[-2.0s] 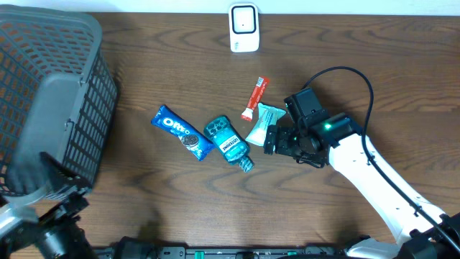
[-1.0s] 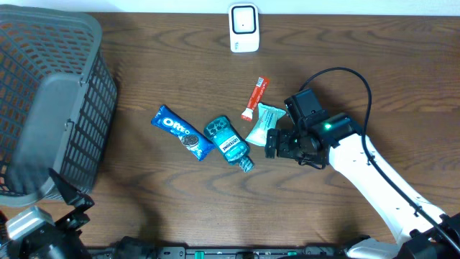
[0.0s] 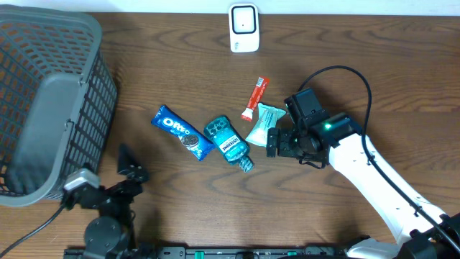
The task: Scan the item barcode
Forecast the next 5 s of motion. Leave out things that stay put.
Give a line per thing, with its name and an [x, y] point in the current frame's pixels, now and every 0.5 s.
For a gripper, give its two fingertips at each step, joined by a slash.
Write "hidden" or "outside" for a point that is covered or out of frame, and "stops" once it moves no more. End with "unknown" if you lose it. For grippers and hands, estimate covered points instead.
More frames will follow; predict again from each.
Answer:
mint green wipes packet: [265, 124] [265, 124] [265, 124] [265, 124] [265, 126] [264, 127] [264, 127] [262, 127] [241, 126] [219, 124] [205, 115]
robot's left gripper: [88, 164]/[122, 146] [119, 153]/[152, 143] [126, 151]/[160, 144] [123, 151]/[157, 144] [105, 155]/[138, 142] stops
robot's right gripper: [268, 147]/[302, 151] [269, 147]/[303, 150] [270, 146]/[305, 149] [271, 144]/[305, 151] [267, 135]/[294, 144] [252, 115]/[274, 122] [261, 119]/[272, 124] [260, 124]/[260, 124] [238, 110]/[238, 110] [219, 124]/[219, 124] [205, 115]/[204, 114]

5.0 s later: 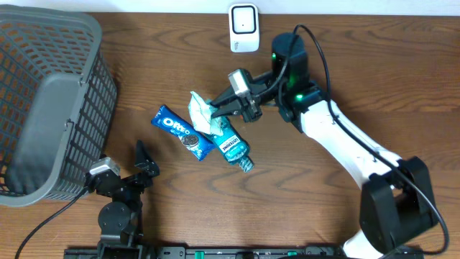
mint green wipes packet: [205, 115] [197, 114] [208, 132] [227, 147] [242, 113] [258, 78] [262, 45] [255, 20] [267, 19] [297, 26] [321, 32]
robot's right gripper: [205, 115]/[204, 114] [195, 112]/[195, 111] [216, 153]/[217, 153] [224, 156]/[225, 157] [224, 115]/[225, 116] [262, 88]/[263, 88] [272, 43]/[272, 44] [257, 16]/[257, 16] [262, 13]/[262, 14] [269, 19]/[269, 20] [341, 45]/[341, 45]

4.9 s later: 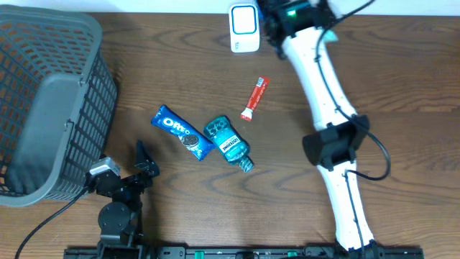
mint green wipes packet: [321, 32] hidden hidden hidden [456, 161] stops
red stick sachet: [255, 99] [255, 99] [255, 99] [255, 99] [255, 99] [256, 99] [259, 100] [279, 107] [285, 109] stops
robot's right gripper: [320, 40]/[320, 41] [417, 76]/[417, 76] outside [450, 92]/outside [323, 69]/[349, 88] [252, 91]/[272, 102] [251, 105]/[265, 112] [279, 120]/[279, 120] [273, 117]/[293, 117] [279, 109]/[310, 123] [304, 68]/[306, 105]

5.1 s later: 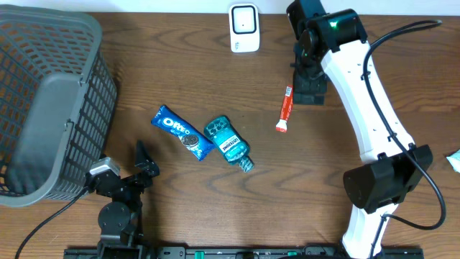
red stick sachet: [285, 109] [285, 109] [285, 109] [283, 107] [276, 102] [274, 99] [273, 100] [273, 105] [273, 101] [274, 90] [260, 70]
robot's right gripper: [303, 63]/[302, 101] [300, 75]/[297, 101] [303, 103]/[299, 123] [290, 107]/[287, 124] [269, 89]/[276, 111] [281, 94]/[288, 115] [287, 94]/[294, 112] [283, 103]/[284, 104] [284, 105]/[284, 105] [292, 72]/[292, 72] [282, 53]/[282, 53]

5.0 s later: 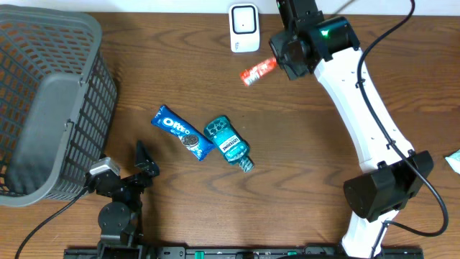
red stick sachet: [260, 70] [257, 39] [229, 11] [237, 9] [246, 8] [247, 5] [247, 2] [241, 12] [236, 22] [277, 18] [285, 2]
robot's right gripper: [282, 53]/[282, 53] [265, 5]/[265, 5] outside outside [248, 5]/[248, 5] [247, 11]/[247, 11] outside outside [245, 22]/[245, 22] [282, 16]/[282, 16] outside

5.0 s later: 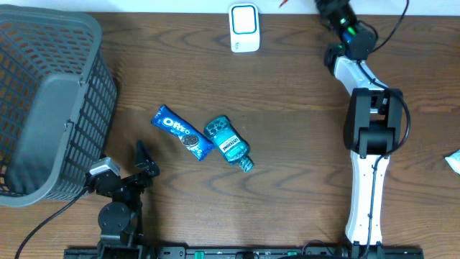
red stick sachet: [285, 2] [245, 61] [227, 90] [230, 96] [242, 103] [278, 105] [378, 108] [440, 125] hidden [440, 132] [440, 132]
robot's right gripper: outside outside [221, 26]/[256, 30] [204, 76]/[227, 67] [215, 91]/[228, 84] [269, 101]/[269, 101] [407, 90]/[407, 90] [436, 109]/outside [341, 69]/[373, 81] [246, 120]/[277, 113] [226, 157]/[253, 140]

